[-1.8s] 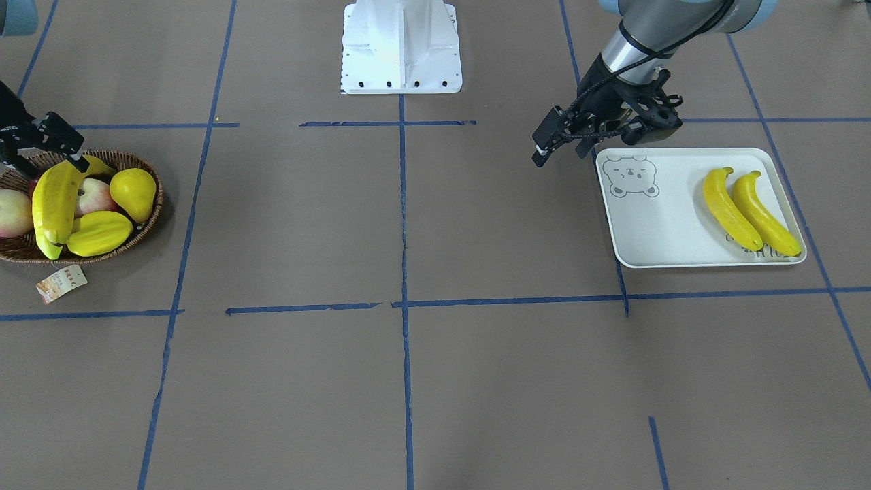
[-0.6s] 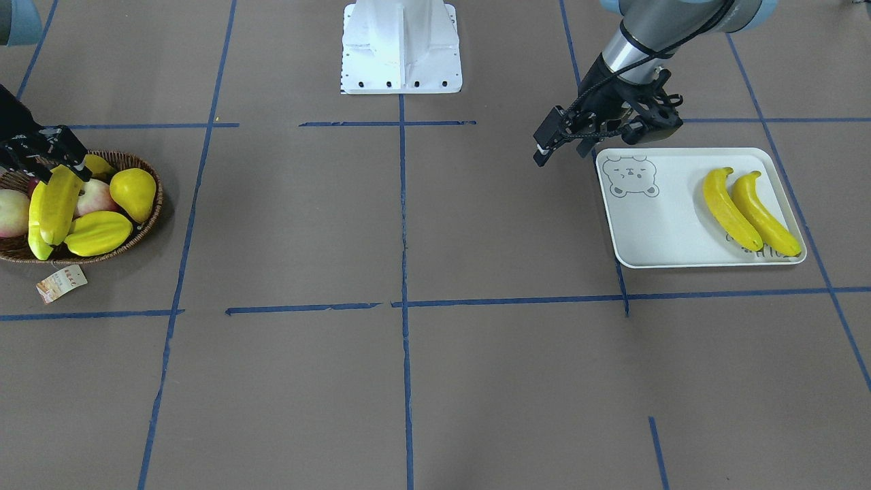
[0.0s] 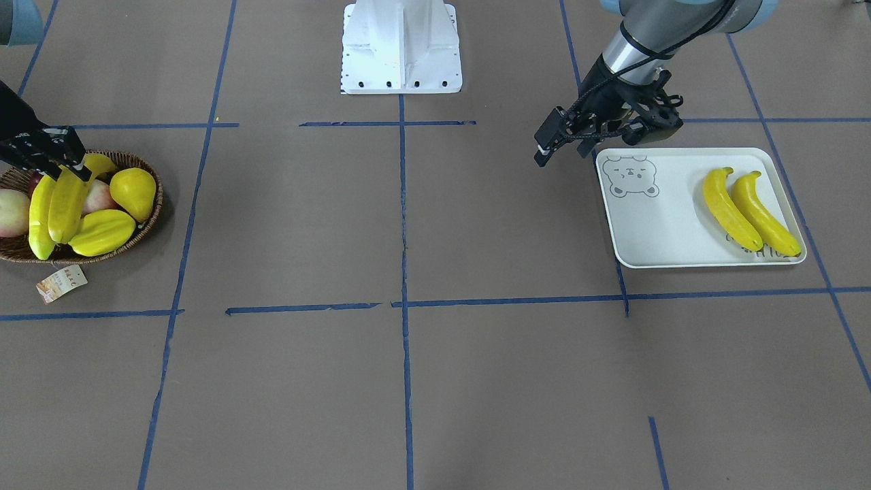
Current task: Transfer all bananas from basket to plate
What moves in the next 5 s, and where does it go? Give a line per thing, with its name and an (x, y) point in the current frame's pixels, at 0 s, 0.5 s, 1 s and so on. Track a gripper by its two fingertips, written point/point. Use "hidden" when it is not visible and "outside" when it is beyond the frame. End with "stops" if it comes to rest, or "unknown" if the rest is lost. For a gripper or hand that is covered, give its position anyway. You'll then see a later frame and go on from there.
golden yellow banana: (69, 197) (65, 182) (60, 167) (150, 153) (273, 139) (378, 125) (406, 107) (421, 98) (423, 99) (425, 99) (436, 102)
robot's left gripper: (579, 155)/(540, 162) (579, 155)/(540, 162) (575, 154)/(535, 161) (540, 149)/(498, 151) (483, 132)/(444, 122) (461, 121)/(422, 107) (456, 124)/(418, 111) (445, 118)/(406, 105) (439, 116)/(404, 105) (428, 116)/(413, 112) (431, 119)/(417, 115)
robot's right gripper: (89, 178)/(68, 181) (74, 163)/(56, 167) (55, 142)/(40, 150) (147, 146)/(130, 159) (306, 130)/(289, 144) (385, 95)/(369, 111) (416, 69)/(400, 87) (424, 68)/(408, 86) (425, 69)/(409, 87) (425, 63)/(406, 85) (426, 46)/(389, 86)

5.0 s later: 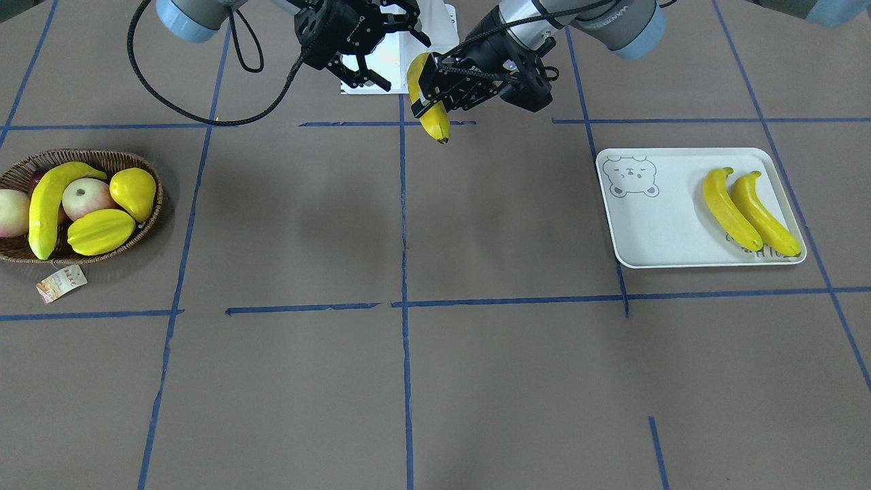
golden yellow banana: (427, 98) (512, 135) (596, 172) (641, 191) (687, 209) (695, 215) stops
robot's left gripper: (430, 118)/(416, 114) (483, 154)/(468, 154) (605, 194)/(590, 196) (665, 211)/(650, 216) (705, 232)/(689, 237) (721, 229)/(685, 240) (702, 214)/(658, 224) (627, 189)/(586, 195) (592, 181)/(551, 184) (539, 164)/(498, 164) (530, 161)/(488, 160)
robot's right gripper: (426, 45)/(390, 86) (410, 49)/(370, 88) (382, 73)/(339, 106) (366, 86)/(322, 117) (366, 85)/(322, 117) (367, 84)/(323, 116) (328, 92)/(284, 120) (204, 120)/(158, 133) (105, 139)/(62, 152) (59, 159)/(21, 168) (57, 174)/(19, 180)

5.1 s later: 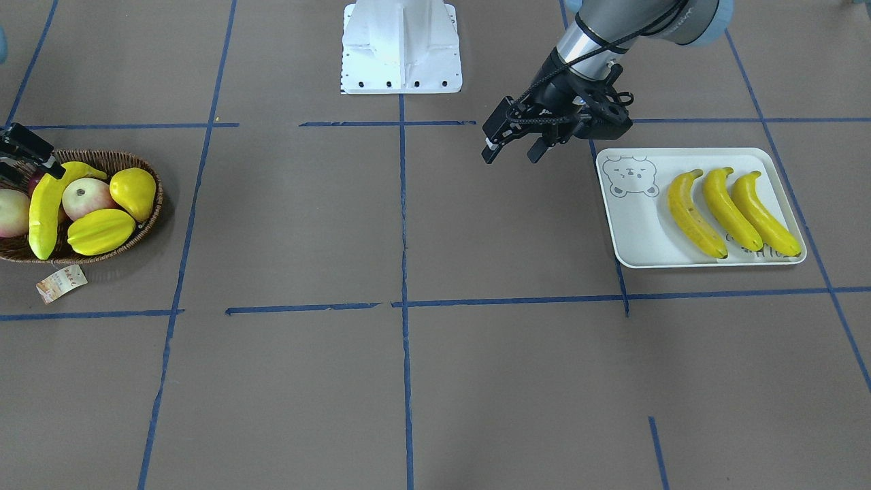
bright yellow banana: (50, 203) (50, 203) (50, 202) (50, 200) (35, 197) (106, 195) (275, 197) (356, 169) (408, 134) (417, 130) (423, 128)
robot's left gripper: (529, 160)/(488, 159) (526, 156)/(485, 155) (526, 156)/(484, 155) (528, 157)/(486, 157) (527, 159)/(486, 159) (522, 157)/(480, 156) (494, 144)/(454, 138) (479, 136)/(439, 127) (473, 137)/(432, 128) (454, 140)/(413, 131) (446, 136)/(404, 127)
robot's right gripper: (61, 176)/(23, 182) (71, 178)/(33, 183) (70, 181)/(39, 185) (69, 182)/(54, 184) (34, 166)/(22, 170) (116, 183)/(102, 193) (289, 176)/(274, 189) (371, 134)/(357, 147) (410, 107)/(396, 122) (422, 97)/(409, 112) (422, 97)/(408, 112)

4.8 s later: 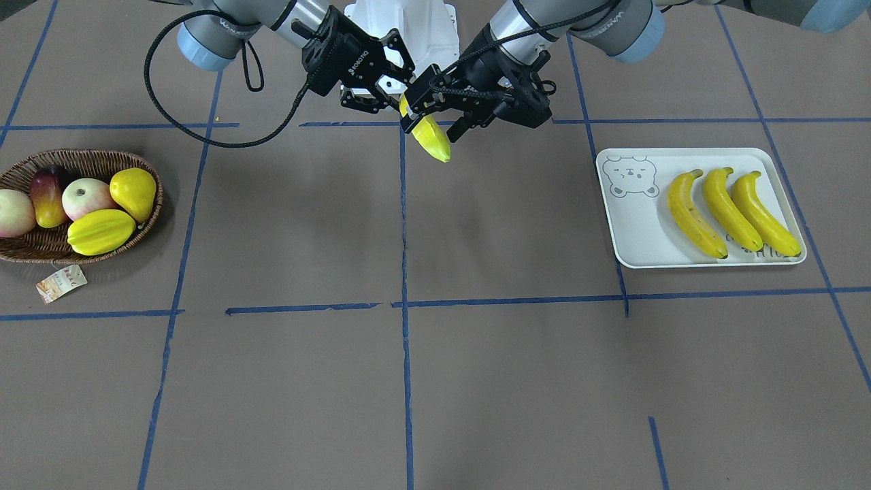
bright yellow banana: (423, 128) (423, 128) (423, 128) (423, 128) (429, 132) (458, 144) (525, 160) (593, 175) (655, 190) (655, 198) (656, 207)
robot's left gripper: (448, 138)/(406, 128) (444, 134)/(402, 125) (440, 132)/(400, 123) (427, 133)/(411, 129) (428, 134)/(412, 130) (464, 155)/(449, 154) (560, 179)/(543, 182) (634, 188)/(619, 194) (660, 199)/(645, 208) (672, 189)/(634, 212) (698, 187)/(655, 206)
robot's right gripper: (422, 97)/(408, 112) (421, 96)/(407, 111) (420, 96)/(407, 112) (418, 96)/(399, 116) (421, 77)/(384, 116) (413, 62)/(373, 99) (381, 85)/(334, 113) (362, 102)/(313, 125) (360, 103)/(311, 126) (352, 109)/(301, 131) (215, 165)/(151, 181)

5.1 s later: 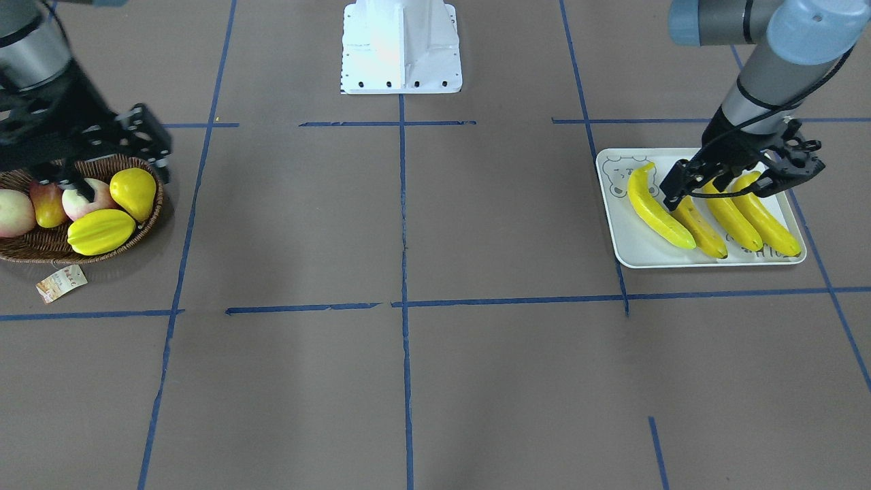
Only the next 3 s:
robot's left gripper: (713, 188)/(668, 206) (824, 185)/(767, 190) outside/(855, 166) outside stops
robot's right gripper: (170, 178)/(104, 196) outside outside outside outside outside outside

